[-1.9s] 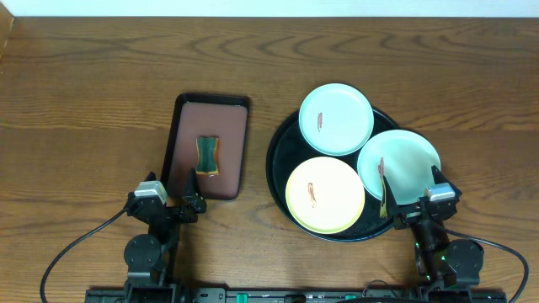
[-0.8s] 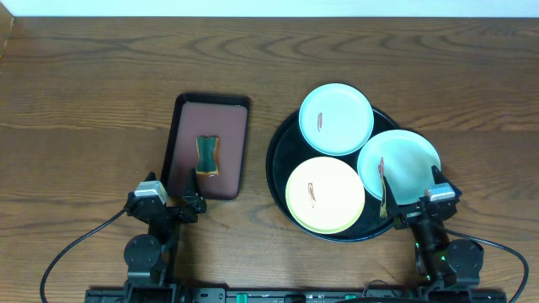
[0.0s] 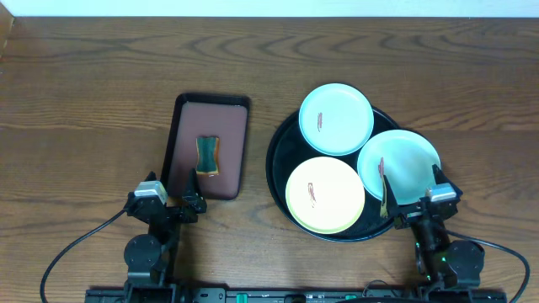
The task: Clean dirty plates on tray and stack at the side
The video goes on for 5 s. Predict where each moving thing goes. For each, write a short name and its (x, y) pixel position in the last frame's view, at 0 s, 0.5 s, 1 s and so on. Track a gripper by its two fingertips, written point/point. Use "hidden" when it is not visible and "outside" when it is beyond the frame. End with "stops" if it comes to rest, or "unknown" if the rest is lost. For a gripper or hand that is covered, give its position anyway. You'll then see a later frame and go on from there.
green and orange sponge: (207, 156) (207, 156) (207, 156) (207, 156) (207, 156) (207, 157) (207, 164) (206, 166) (209, 167) (215, 166) (223, 160)
robot's left gripper: (154, 174)/(191, 170) (158, 159)/(194, 159) (160, 139)/(199, 127) (182, 152)/(212, 143) (208, 151)/(210, 151) (194, 149)/(214, 146) (206, 167)/(207, 167) (198, 156)/(210, 154) (207, 168)/(208, 168) (201, 164)/(221, 161) (212, 171)/(214, 170)
robot's right gripper: (384, 176)/(431, 167) (385, 172)/(430, 155) (374, 111)/(413, 106) (343, 116)/(367, 117) (311, 143)/(335, 135) (310, 143)/(335, 134) (310, 142)/(336, 133) (313, 144)/(341, 136) (323, 150)/(354, 143) stops

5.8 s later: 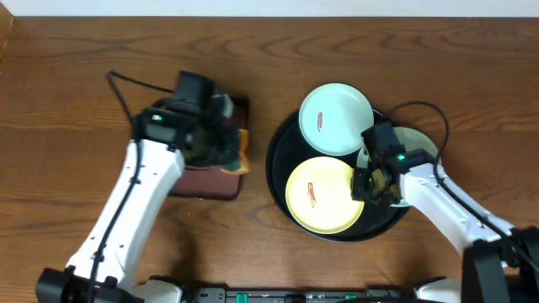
green and orange sponge: (236, 151) (284, 165) (284, 165) (312, 177) (307, 179) (301, 178) (300, 176) (301, 169) (299, 165) (258, 155) (208, 147)
yellow plate: (325, 195) (324, 195) (324, 195) (316, 186) (316, 186) (315, 186) (314, 184) stops
mint plate: (398, 167) (414, 223) (450, 231) stops
mint plate: (336, 120) (336, 120) (336, 120) (351, 120) (351, 120) (352, 120) (356, 120) (364, 121) (366, 122) (362, 121) (360, 120)
robot's left gripper: (233, 152)/(235, 152) (283, 164)/(284, 164) (283, 164)/(285, 164) (312, 174)/(314, 174) (315, 181)/(317, 181) (284, 174)/(286, 175) (294, 186)/(296, 186) (297, 161)/(299, 161) (283, 165)/(285, 166) (249, 139)/(251, 139) (201, 153)/(205, 152)
robot's right gripper: (355, 192)/(369, 194) (352, 191)/(363, 193) (350, 187)/(361, 188) (352, 187)/(352, 187) stops

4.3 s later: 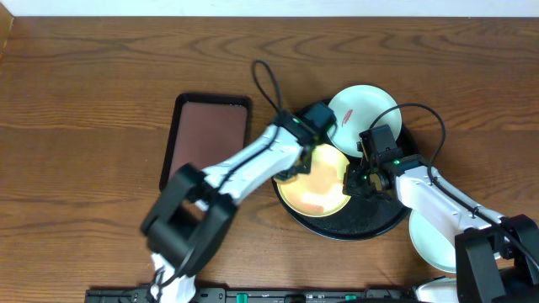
green and orange sponge: (291, 166) (208, 140) (208, 158) stops
yellow plate: (313, 180) (314, 181) (314, 181) (313, 170) (255, 142) (206, 119) (197, 108) (201, 92) (208, 84) (213, 82) (220, 82)
robot's left gripper: (280, 163)/(282, 163) (201, 136)/(203, 136) (181, 149)/(205, 144) (156, 159)/(195, 150) stops
robot's right gripper: (351, 187)/(351, 187) (352, 186)/(352, 186) (350, 187)/(355, 187) (350, 166)/(350, 166) (298, 113)/(298, 113) (239, 104)/(239, 104) (231, 88)/(231, 88) (237, 69)/(237, 69) (239, 66)/(239, 66) (238, 62)/(238, 62) (238, 72)/(238, 72)

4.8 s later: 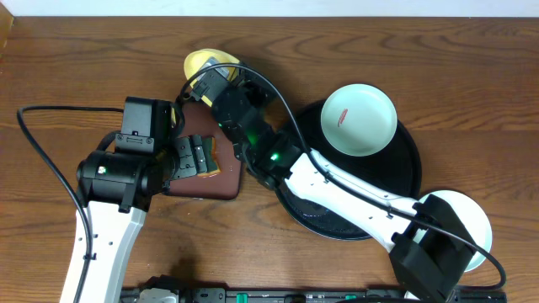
yellow plate: (216, 81) (228, 85) (303, 87) (440, 116) (468, 148) (463, 150) (462, 151) (462, 151) (462, 149) (461, 139) (461, 133)
mint plate: (450, 231) (450, 231) (450, 231) (450, 231) (450, 231) (450, 231) (453, 231) (456, 231) (455, 226) (464, 222) (439, 191)
robot's right gripper: (243, 66)/(243, 66) (262, 90)/(262, 90) (324, 81)/(324, 81) (503, 146)/(503, 146) (491, 170)/(501, 186) (489, 207)/(502, 223) (476, 208)/(488, 220) (435, 193)/(446, 205) (439, 181)/(449, 190) (439, 191)/(439, 191) (425, 173)/(425, 173)

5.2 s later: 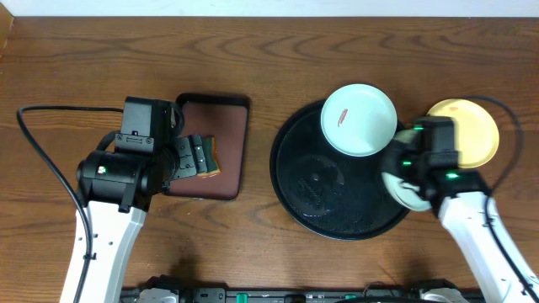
mint plate: (418, 170) (348, 174) (347, 174) (337, 169) (329, 171) (327, 173) (326, 175) (333, 184) (331, 178) (334, 181) (335, 190)
mint plate: (359, 120) (340, 121) (340, 121) (339, 121) (339, 120) (339, 120) (339, 120) (312, 129) (313, 128) stops
robot's left gripper: (156, 161)/(196, 151) (156, 161)/(196, 151) (156, 161)/(196, 151) (156, 160)/(196, 150) (156, 159)/(196, 149) (156, 159)/(196, 149) (156, 159)/(196, 149) (157, 159)/(197, 149) (162, 161)/(201, 151) (173, 174)/(209, 166) (174, 171)/(210, 163)
robot's right gripper: (382, 153)/(382, 153) (306, 174)/(320, 173) (382, 148)/(399, 151) (378, 169)/(378, 169) (360, 166)/(373, 162) (358, 189)/(367, 192) (361, 186)/(361, 186) (362, 179)/(375, 178) (366, 181)/(366, 181) (374, 179)/(374, 179) (372, 190)/(372, 190)

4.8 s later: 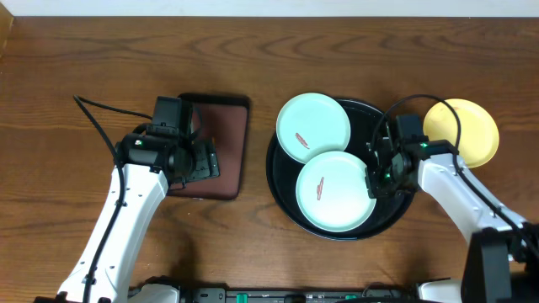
green and orange sponge: (208, 157) (208, 157) (207, 157) (223, 156) (262, 154) (319, 167) (315, 178) (323, 176) (313, 175) (269, 164) (218, 149)
mint plate: (313, 128) (321, 121) (322, 121) (326, 118) (332, 114) (332, 114) (329, 122) (320, 114) (315, 110) stops
robot's left gripper: (174, 172)/(210, 164) (178, 162)/(213, 154) (202, 161)/(212, 159) (204, 168)/(206, 168) (260, 154)/(262, 154) (327, 169)/(329, 169) (314, 181)/(316, 181) (304, 174)/(306, 174) (316, 177)/(318, 177) (285, 177)/(287, 178) (212, 141)/(214, 140)
robot's right gripper: (373, 189)/(373, 189) (370, 182)/(370, 182) (370, 181)/(370, 181) (370, 181)/(370, 181) (371, 178)/(371, 178) (370, 179)/(370, 179) (370, 182)/(370, 182) (367, 182)/(367, 182) (369, 183)/(369, 183) (362, 184)/(362, 184) (367, 184)/(367, 184)

